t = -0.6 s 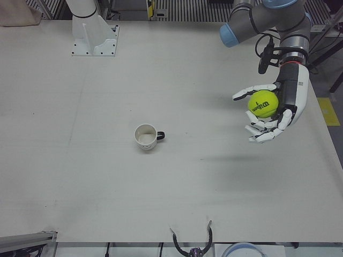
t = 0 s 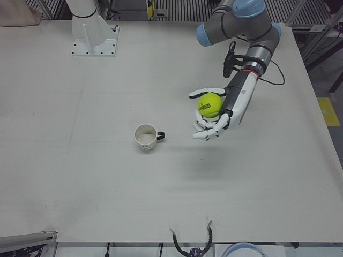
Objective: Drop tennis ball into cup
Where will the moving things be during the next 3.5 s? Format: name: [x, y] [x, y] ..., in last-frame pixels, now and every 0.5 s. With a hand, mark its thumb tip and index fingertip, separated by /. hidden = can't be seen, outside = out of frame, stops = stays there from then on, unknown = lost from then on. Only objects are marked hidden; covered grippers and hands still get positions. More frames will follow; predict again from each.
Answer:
yellow tennis ball: [210, 105] [177, 109] [143, 113] [136, 116] [140, 119] [143, 123] [145, 129] [148, 137]
five-fingered robot hand: [189, 96]/[196, 111] [161, 98]/[165, 113] [133, 100]/[133, 115] [126, 103]/[127, 118] [127, 106]/[130, 122] [129, 109]/[133, 125] [130, 112]/[130, 136] [131, 113]/[125, 150]

